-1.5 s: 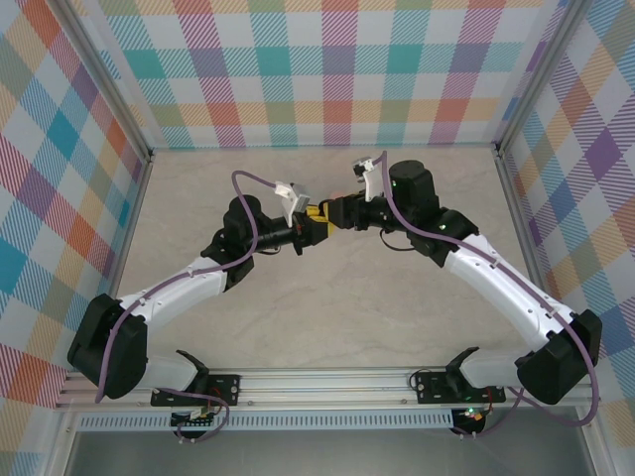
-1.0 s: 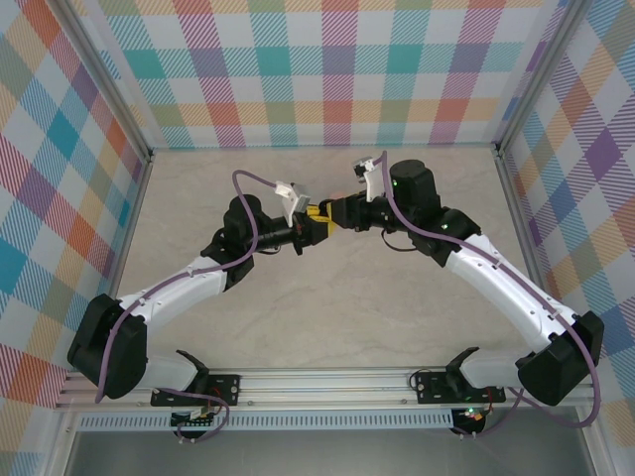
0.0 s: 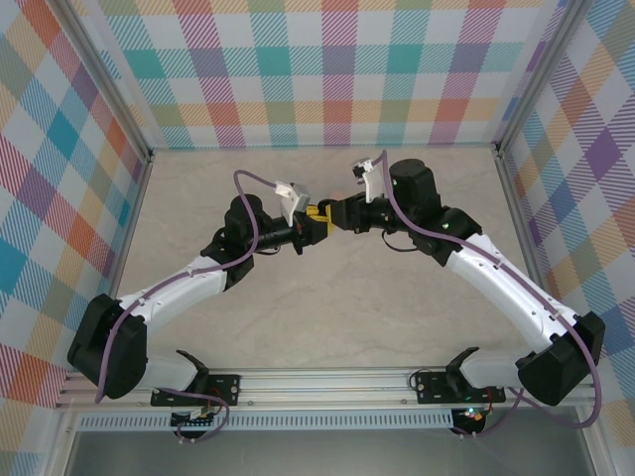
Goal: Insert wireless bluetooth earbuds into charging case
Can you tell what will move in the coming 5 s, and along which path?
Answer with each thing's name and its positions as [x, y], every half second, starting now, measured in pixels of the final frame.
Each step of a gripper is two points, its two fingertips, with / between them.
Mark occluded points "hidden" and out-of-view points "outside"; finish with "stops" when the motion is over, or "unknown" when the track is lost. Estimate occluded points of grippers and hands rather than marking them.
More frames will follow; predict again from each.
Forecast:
round black charging case: [327, 211] [328, 212] [329, 212] [329, 212] [329, 212] [334, 215] [339, 218] [344, 220] stops
robot's left gripper: [332, 213]/[335, 218] [332, 213]/[335, 218] [333, 215]/[336, 220] [333, 216]/[336, 221] [333, 216]/[336, 221] [335, 215]/[338, 220] [343, 219]/[344, 225] [347, 225]/[348, 232] stops
robot's right gripper: [329, 206]/[337, 202] [336, 202]/[344, 200] [336, 202]/[343, 200] [335, 204]/[342, 202] [336, 203]/[346, 200] [368, 192]/[380, 190] [364, 202]/[374, 201] [354, 204]/[361, 202] [348, 206]/[353, 204] [348, 206]/[352, 204] [353, 201]/[359, 199]

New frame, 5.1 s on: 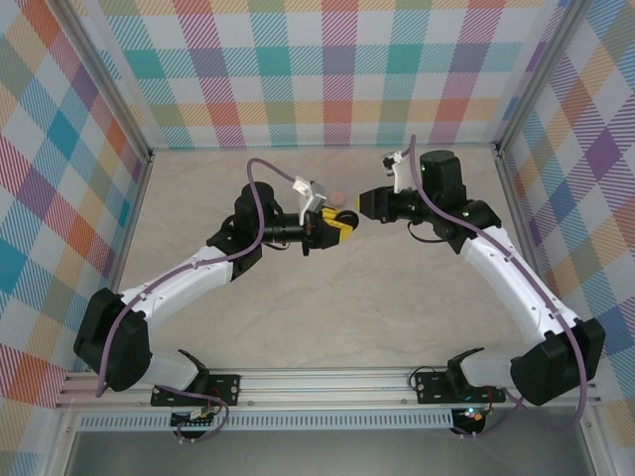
round black charging case: [346, 220] hidden hidden hidden [338, 230] stops
robot's left gripper: [350, 221]/[351, 227] [340, 206]/[344, 210] [329, 212]/[334, 212] [331, 225]/[336, 224] [336, 230]/[341, 230] [334, 232]/[347, 229] [309, 229]/[327, 229] [263, 223]/[286, 225] [213, 227]/[243, 228] [201, 226]/[236, 228] [208, 235]/[241, 238]
robot's right gripper: [359, 197]/[366, 196] [383, 198]/[393, 198] [385, 203]/[395, 203] [385, 206]/[395, 206] [385, 207]/[395, 206] [384, 207]/[395, 207] [392, 211]/[405, 211] [419, 225]/[434, 226] [445, 234]/[463, 237] [436, 233]/[459, 236] [437, 226]/[461, 228]

